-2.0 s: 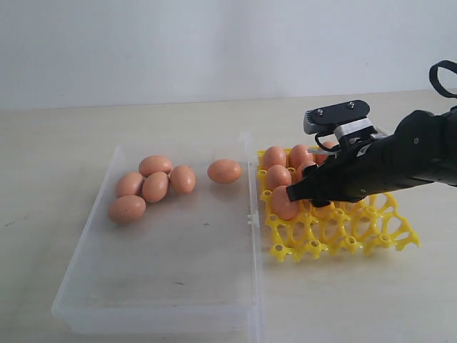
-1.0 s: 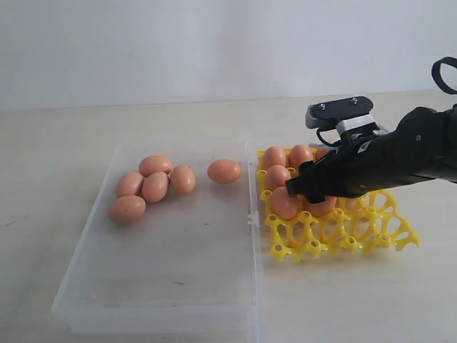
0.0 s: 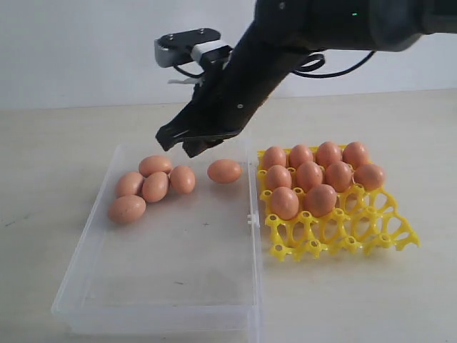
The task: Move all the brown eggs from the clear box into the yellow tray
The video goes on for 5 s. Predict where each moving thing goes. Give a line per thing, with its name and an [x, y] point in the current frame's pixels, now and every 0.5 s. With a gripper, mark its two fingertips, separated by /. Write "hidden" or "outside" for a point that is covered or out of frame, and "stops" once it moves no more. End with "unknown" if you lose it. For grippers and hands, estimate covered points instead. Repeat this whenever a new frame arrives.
brown egg: [182, 179] [182, 179] [182, 179] [181, 179] [187, 180] [184, 175] [158, 154] hidden hidden [345, 171] [350, 183]
robot's right gripper: [188, 152]/[193, 150] [152, 185]/[179, 174] [171, 171]/[198, 163] [166, 171]/[194, 163] [170, 181]/[194, 174] [171, 183]/[195, 174] [130, 151]/[157, 140] [153, 153]/[183, 142] [284, 150]/[314, 144] [324, 154]/[355, 152] [332, 168]/[363, 166]

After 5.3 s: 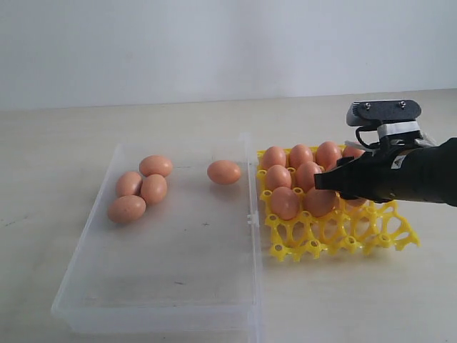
robot's right gripper: [331, 178]/[361, 175] [331, 179]/[361, 178] [328, 179]/[364, 177] [328, 179]/[364, 177] [314, 123]/[350, 123] [232, 136]/[232, 136] [218, 180]/[226, 168] [207, 172]/[224, 148] [202, 173]/[220, 150] [203, 184]/[219, 160] [207, 191]/[223, 170]

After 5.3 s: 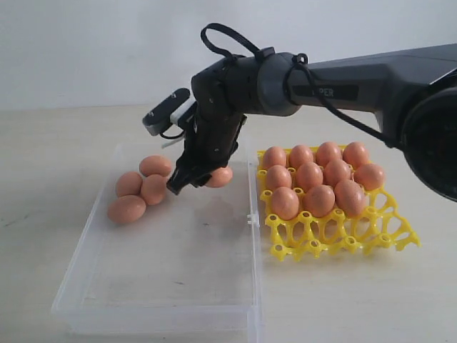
brown egg: [216, 176] [189, 160] hidden hidden hidden hidden hidden [386, 169] [392, 188] [388, 202] [382, 195]
robot's right gripper: [195, 184]/[214, 164] [148, 158]/[173, 139] [178, 140]/[209, 125] [182, 139]/[213, 126] [182, 139]/[213, 126] [187, 115]/[220, 102] [289, 124]/[323, 116] [357, 134]/[392, 133] [358, 173]/[392, 172] [366, 169]/[399, 171] [357, 174]/[389, 176]

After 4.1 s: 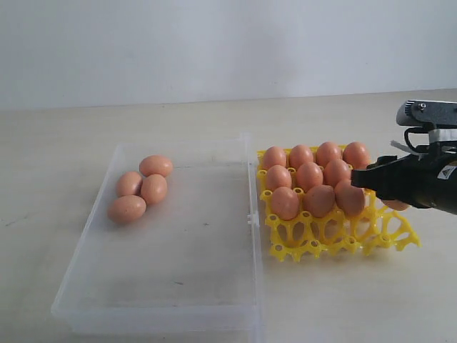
brown egg: [319, 201] [319, 201] [318, 201] [318, 201] [318, 201] [318, 201] [318, 201] [317, 201] [309, 202] [304, 203] [304, 203]
brown egg: [350, 197] [350, 197] [348, 198] [348, 198] [348, 198] [348, 198] [348, 198] [347, 198] [339, 199] stops
brown egg: [394, 197] [386, 204] [381, 191] [380, 193] [380, 195] [379, 197] [380, 197] [378, 197] [371, 201] [369, 205] [373, 207]
yellow egg tray: [333, 205] [333, 205] [332, 205] [332, 205] [332, 205] [332, 205] [332, 205] [331, 205] [324, 207] [320, 207] [320, 207]
robot's right gripper: [367, 174]/[400, 174] [363, 180]/[396, 182] [356, 169]/[388, 171] [356, 175]/[387, 177] [354, 174]/[388, 176] [355, 154]/[394, 158] [356, 159]/[394, 166] [354, 170]/[388, 179] [336, 168]/[367, 180] [332, 170]/[363, 180] [342, 148]/[374, 159]

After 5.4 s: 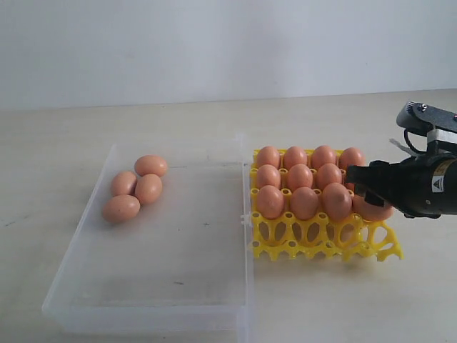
robot's right gripper: [357, 186]/[393, 195] [366, 193]/[404, 201] [362, 202]/[399, 210] [362, 191]/[394, 200] [368, 155]/[397, 165] [313, 124]/[345, 123] [190, 170]/[222, 148] [126, 189]/[147, 156] [110, 207]/[125, 172] [115, 220]/[126, 186] [109, 239]/[123, 206]

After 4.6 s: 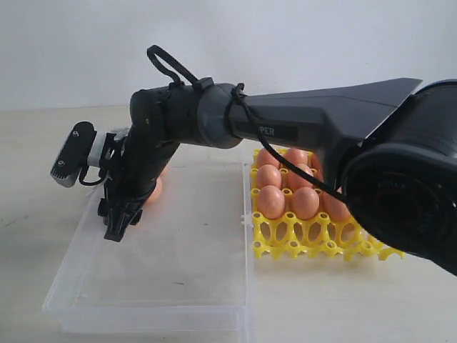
brown egg: [121, 209] hidden [123, 214] hidden hidden hidden hidden hidden hidden hidden [274, 227]
robot's right gripper: [113, 224]/[124, 190] [108, 242]/[123, 209] [108, 243]/[122, 217] [99, 210]/[125, 186] [236, 141]/[270, 125] [264, 198]/[294, 182] [263, 199]/[291, 184] [254, 196]/[282, 180] [262, 202]/[291, 185] [255, 215]/[282, 197] [256, 213]/[283, 195]

